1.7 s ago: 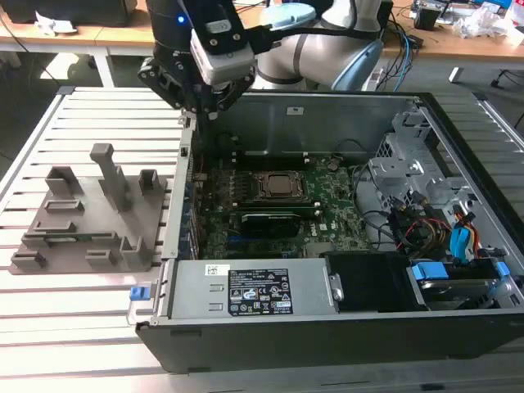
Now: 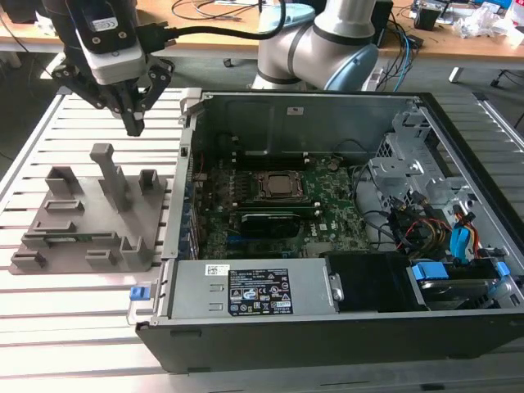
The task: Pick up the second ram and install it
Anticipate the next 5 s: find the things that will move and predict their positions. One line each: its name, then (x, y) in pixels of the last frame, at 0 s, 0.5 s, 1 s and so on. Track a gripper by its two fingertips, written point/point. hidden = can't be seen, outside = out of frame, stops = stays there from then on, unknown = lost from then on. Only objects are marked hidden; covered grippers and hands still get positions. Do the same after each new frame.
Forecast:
gripper: (134, 144)/(134, 144) (122, 144)/(122, 144) (107, 145)/(107, 145) (92, 145)/(91, 145) (82, 146)/(81, 146) (67, 146)/(66, 146) (55, 146)/(54, 146) (47, 151)/(46, 151) (39, 160)/(38, 160) stops

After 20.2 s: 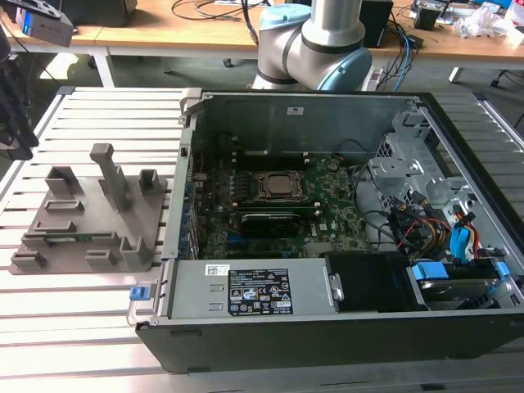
gripper: (31, 159)/(26, 171) (32, 161)/(27, 172) (32, 162)/(28, 173) (33, 163)/(29, 174) (34, 164)/(30, 176) (35, 166)/(31, 178) (36, 168)/(32, 179) (37, 169)/(33, 181) (39, 172)/(35, 183) (40, 174)/(36, 186) (41, 176)/(38, 188)

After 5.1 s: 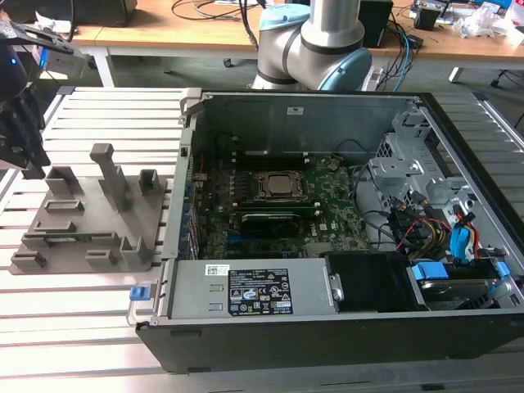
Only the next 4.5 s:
gripper: (42, 177)/(38, 188) (44, 180)/(40, 191) (47, 184)/(43, 196) (48, 186)/(44, 197) (49, 188)/(46, 199) (51, 191)/(48, 203) (54, 195)/(50, 206) (56, 198)/(52, 209) (58, 202)/(55, 213) (61, 206)/(58, 217)

